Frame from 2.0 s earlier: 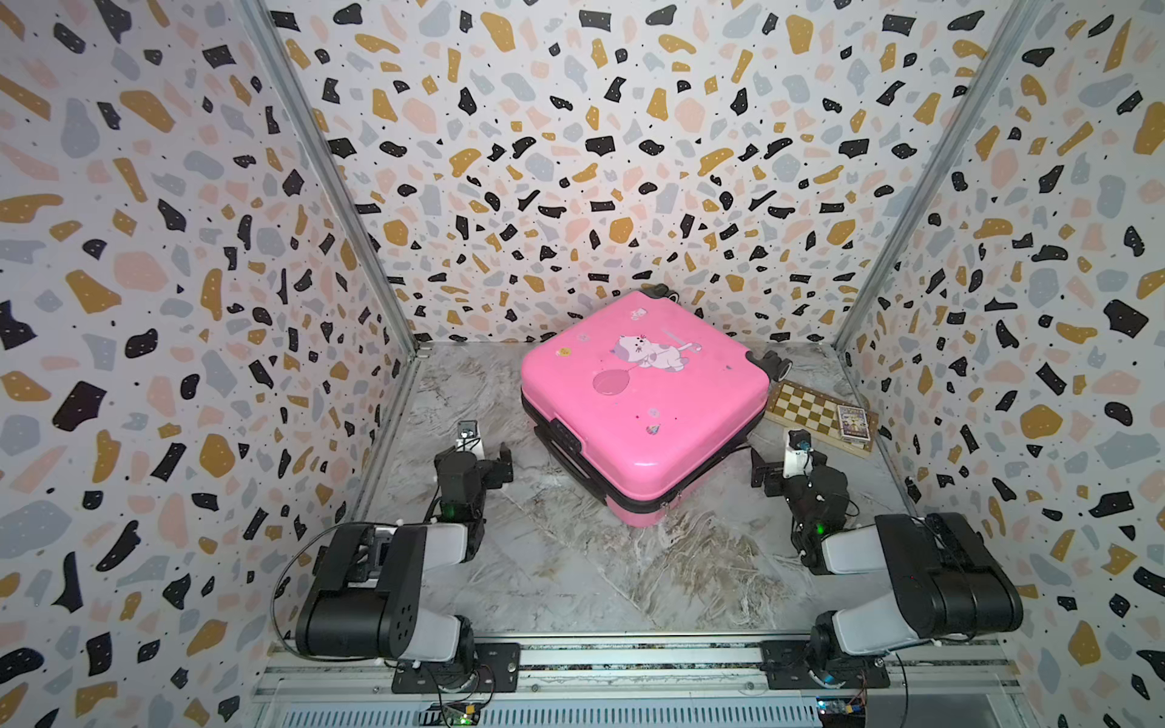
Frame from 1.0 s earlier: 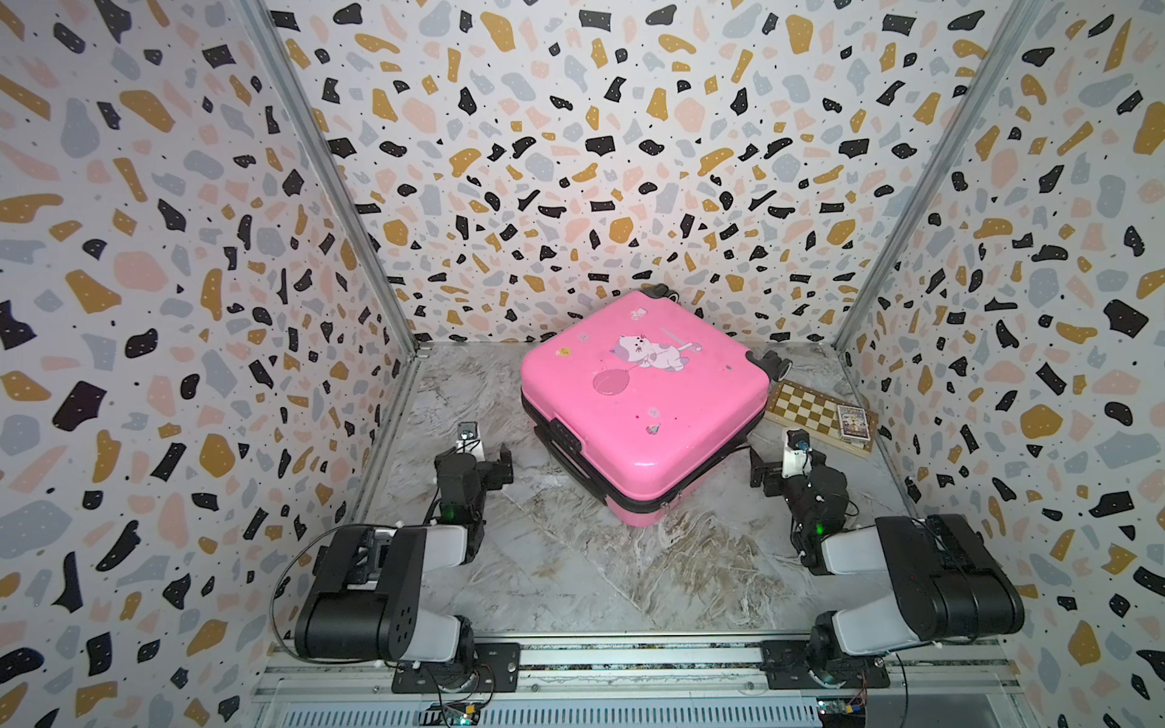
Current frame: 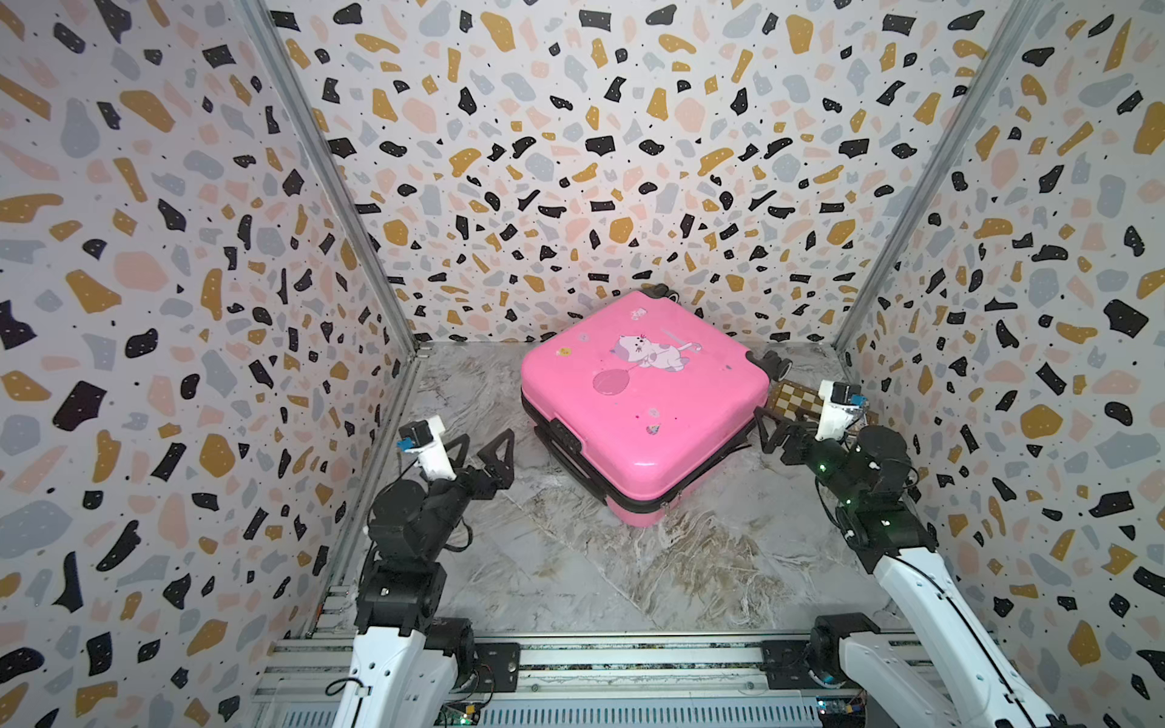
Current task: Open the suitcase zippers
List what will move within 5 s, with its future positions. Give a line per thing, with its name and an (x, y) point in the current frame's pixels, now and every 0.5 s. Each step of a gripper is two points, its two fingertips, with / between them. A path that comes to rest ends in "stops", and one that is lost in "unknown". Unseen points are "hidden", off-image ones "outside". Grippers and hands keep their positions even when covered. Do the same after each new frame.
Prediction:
robot's left gripper: (466, 435)/(509, 430) (488, 474)/(519, 460) (532, 465)/(562, 466) (560, 465)/(592, 477) (564, 470)/(598, 483) (572, 472)/(606, 487) (578, 473)/(612, 489) (581, 475)/(614, 492) (584, 475)/(617, 493) (592, 478)/(625, 496) (598, 479)/(631, 499)
robot's right gripper: (760, 407)/(799, 409) (716, 433)/(741, 434) (717, 384)/(740, 392) (704, 425)/(733, 422) (685, 515)/(702, 501) (670, 531)/(681, 518) (661, 525)/(670, 515) (656, 516)/(662, 510) (657, 517)/(657, 516) (655, 521)/(655, 520) (647, 526)/(648, 525)

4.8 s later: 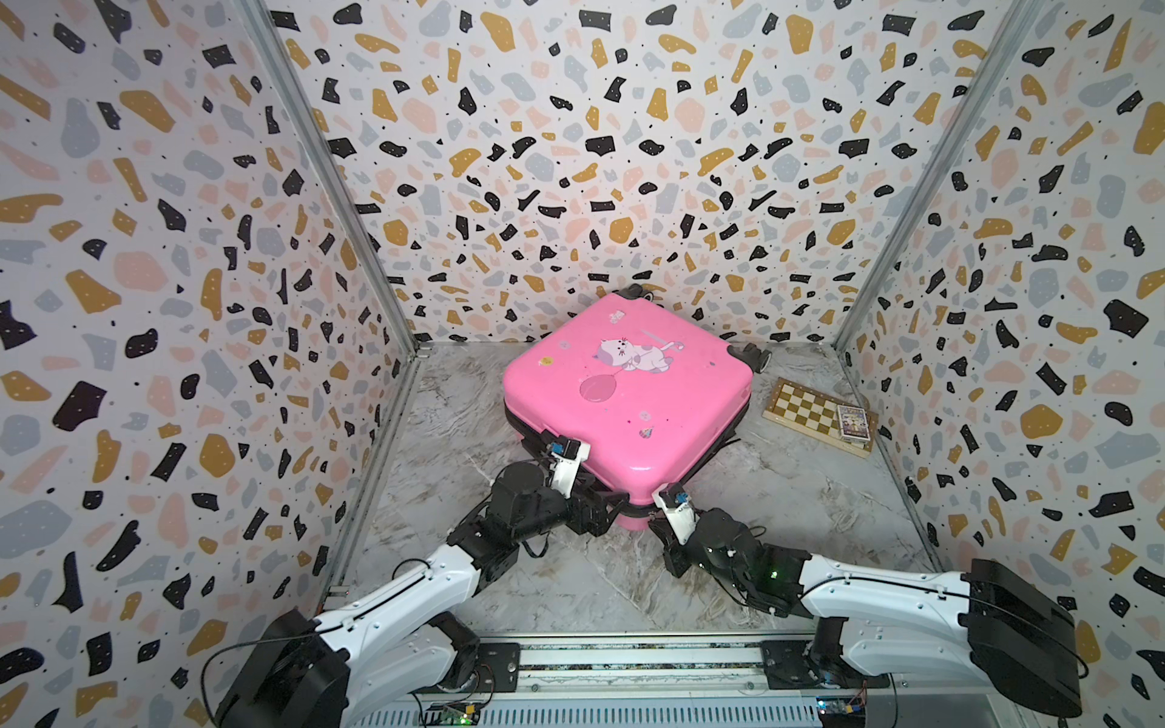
pink suitcase: (628, 404) (633, 406) (636, 409) (637, 414) (637, 419) (641, 422) (651, 423) (683, 415) (703, 409) stops
metal zipper pull: (652, 515) (654, 518) (661, 524) (674, 533) (683, 539) (684, 541) (682, 538) (681, 517) (699, 502) stops
robot's left gripper: (596, 478)/(629, 498) (606, 481)/(637, 503) (590, 468)/(625, 494) (505, 421)/(548, 409) (510, 397)/(539, 378) (524, 409)/(550, 395) (528, 415)/(558, 404) (571, 445)/(603, 442) (617, 491)/(647, 495) (599, 474)/(637, 481) (599, 439)/(638, 441)
robot's right gripper: (649, 525)/(649, 524) (643, 529)/(644, 528) (661, 541)/(662, 540) (673, 546)/(674, 545) (683, 550)/(684, 550) (683, 555)/(684, 554) (677, 554)/(677, 553) (683, 527)/(684, 526) (701, 510)/(702, 509) stops

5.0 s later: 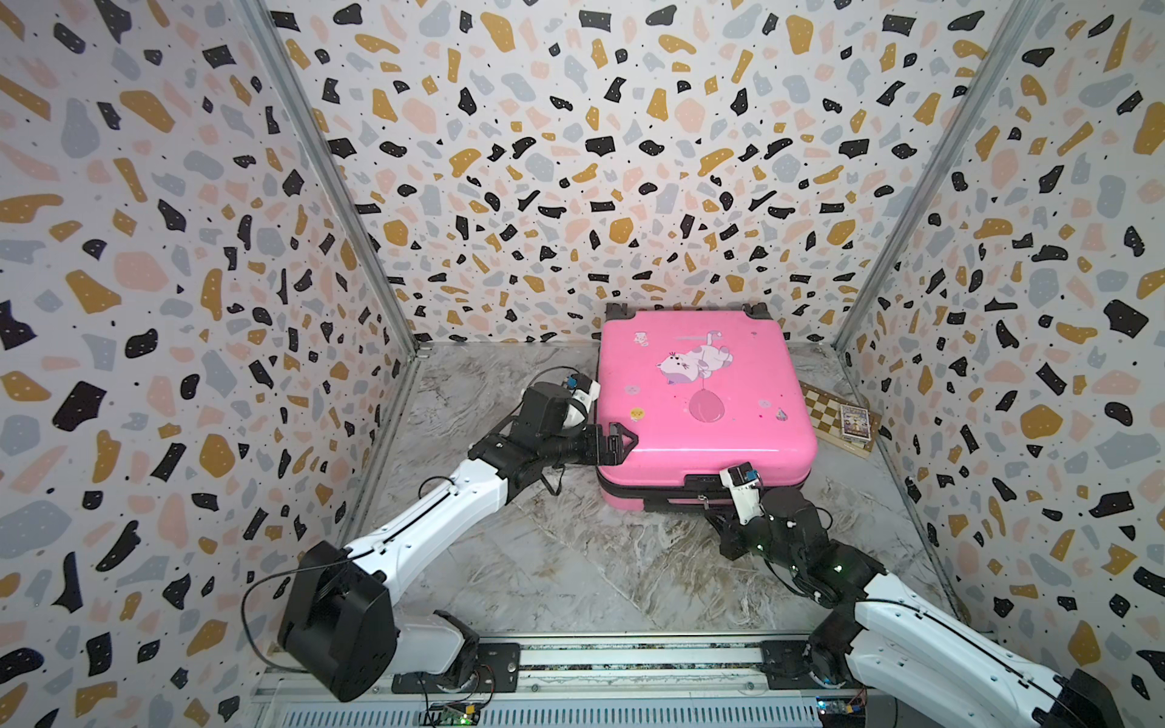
pink suitcase: (703, 409) (712, 413) (722, 416) (726, 423) (728, 432) (730, 435) (730, 435) (726, 435) (713, 433) (682, 433) (673, 439)
metal zipper pull: (704, 504) (692, 513) (680, 522) (673, 534) (675, 546) (683, 553) (684, 553) (686, 555) (688, 558) (683, 560) (670, 566)
robot's left gripper: (599, 439)/(638, 441) (626, 457)/(662, 459) (644, 479)/(676, 484) (644, 490)/(676, 497) (584, 439)/(623, 441) (586, 377)/(608, 353) (607, 361)/(617, 331) (619, 351)/(622, 331) (586, 364)/(586, 347) (536, 386)/(535, 368) (535, 385)/(535, 368)
robot's right gripper: (706, 513)/(707, 512) (695, 524)/(696, 524) (680, 536)/(681, 535) (671, 540)/(671, 540) (675, 559)/(676, 559) (683, 564)/(684, 564) (684, 565)/(684, 564) (686, 565)/(687, 565) (688, 568)/(689, 567) (681, 572)/(682, 571) (673, 580)/(673, 580)

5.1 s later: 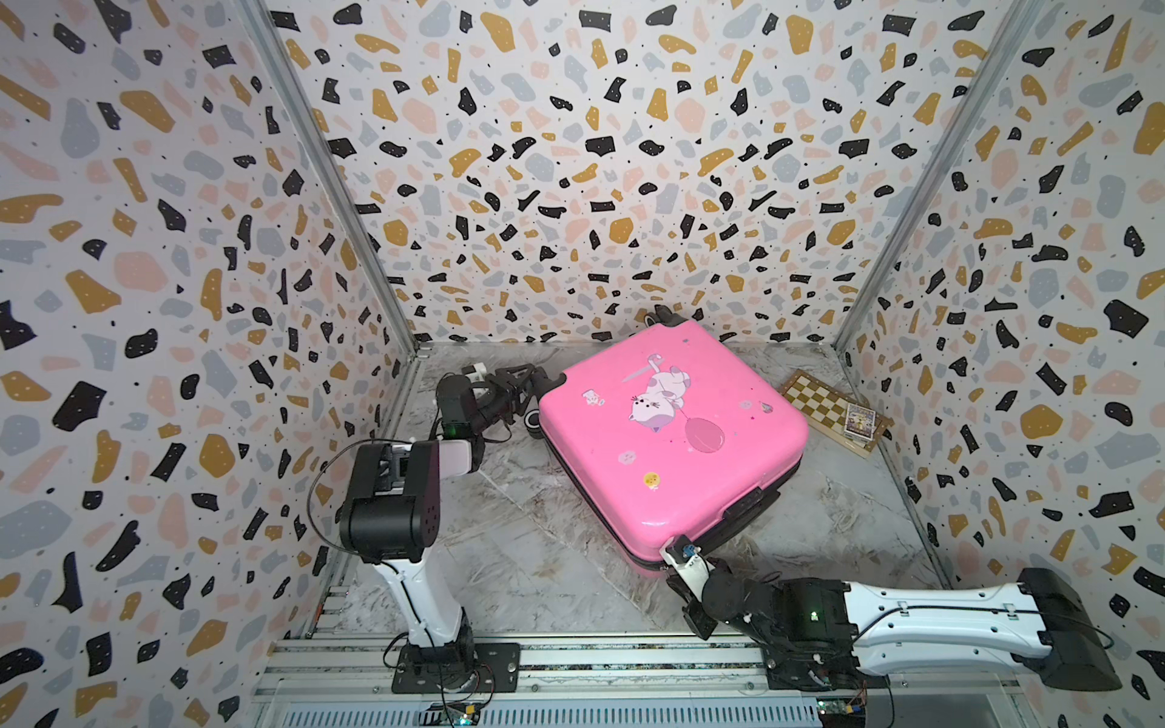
pink suitcase: (672, 440) (657, 432) (635, 413) (628, 410) (626, 413) (631, 421) (632, 424) (651, 404) (673, 398) (690, 400) (700, 400)
metal zipper pull: (666, 568) (668, 556) (690, 519) (695, 513) (695, 518) (688, 536) (664, 535) (700, 497) (698, 485) (673, 495) (654, 503)
robot's left gripper: (535, 385)/(535, 368) (515, 391)/(514, 374) (490, 413)/(489, 395) (484, 418)/(485, 399) (477, 426)/(483, 407) (479, 426)/(485, 408) (479, 426)/(486, 408) (510, 435)/(521, 420) (561, 462)/(575, 452) (593, 474)/(610, 466) (612, 481)/(630, 476)
robot's right gripper: (668, 583)/(669, 582) (669, 564)/(669, 563) (702, 510)/(702, 510) (694, 524)/(695, 524) (695, 532)/(696, 531) (685, 552)/(686, 552) (669, 549)/(669, 549) (694, 517)/(694, 516) (703, 495)/(704, 495) (668, 511)/(668, 511) (652, 514)/(653, 513)

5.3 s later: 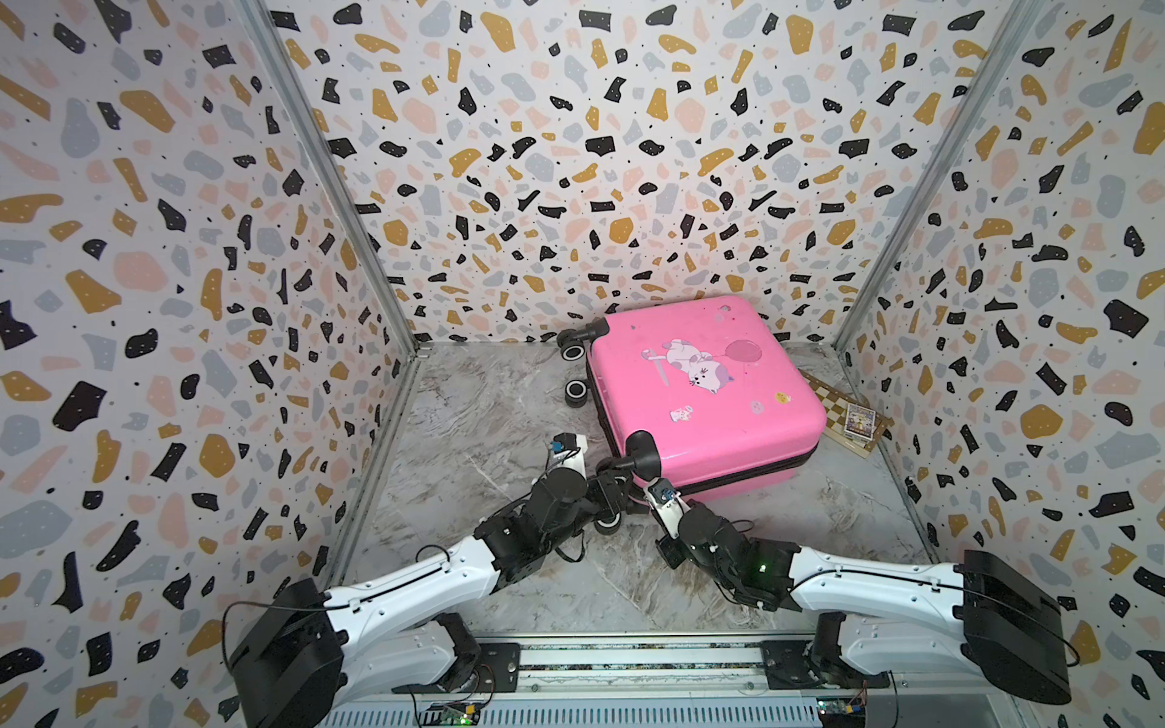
pink suitcase: (701, 400) (699, 404) (698, 408) (698, 410) (694, 409) (673, 392) stops
metal zipper pull: (652, 504) (652, 510) (652, 518) (655, 521) (661, 519) (685, 500) (690, 494) (684, 499) stops
robot's left gripper: (613, 482)/(634, 476) (565, 457)/(602, 443) (549, 400)/(574, 374) (564, 373)/(579, 343) (563, 364)/(568, 345) (525, 395)/(527, 382) (538, 408)/(541, 395) (594, 435)/(602, 426) (635, 479)/(647, 474) (656, 476)/(668, 472) (655, 472)/(670, 468)
robot's right gripper: (651, 513)/(652, 512) (651, 518)/(651, 517) (655, 531)/(656, 530) (659, 534)/(660, 533) (666, 533)/(667, 533) (698, 504)/(699, 504) (699, 508)/(700, 507) (692, 513)/(693, 512) (690, 513)/(691, 512) (684, 511)/(685, 510) (681, 506)/(681, 506)

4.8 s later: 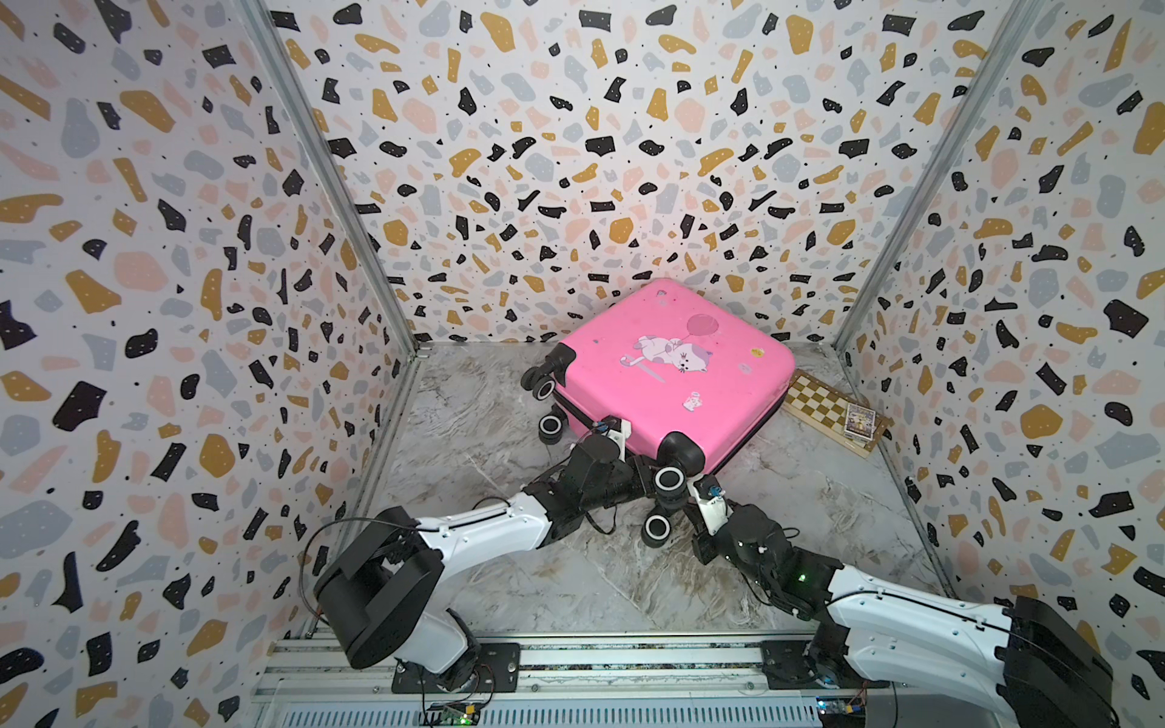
metal zipper pull: (681, 499) (675, 497) (673, 497) (673, 497) (674, 497) (686, 497) (700, 487) (694, 480) (692, 474) stops
robot's left gripper: (658, 474)/(671, 469) (617, 460)/(648, 450) (520, 415)/(545, 388) (533, 394)/(542, 363) (540, 376)/(543, 359) (527, 397)/(529, 380) (532, 414)/(538, 397) (539, 417)/(547, 401) (537, 419)/(546, 403) (583, 442)/(596, 430) (613, 463)/(628, 455)
robot's right gripper: (682, 508)/(683, 507) (677, 508)/(678, 508) (680, 509)/(680, 508) (680, 509)/(680, 509) (679, 509)/(680, 509) (686, 506)/(687, 506) (710, 493)/(711, 493) (699, 497)/(700, 496) (704, 481)/(705, 481) (703, 475)/(704, 475) (677, 490)/(678, 489)

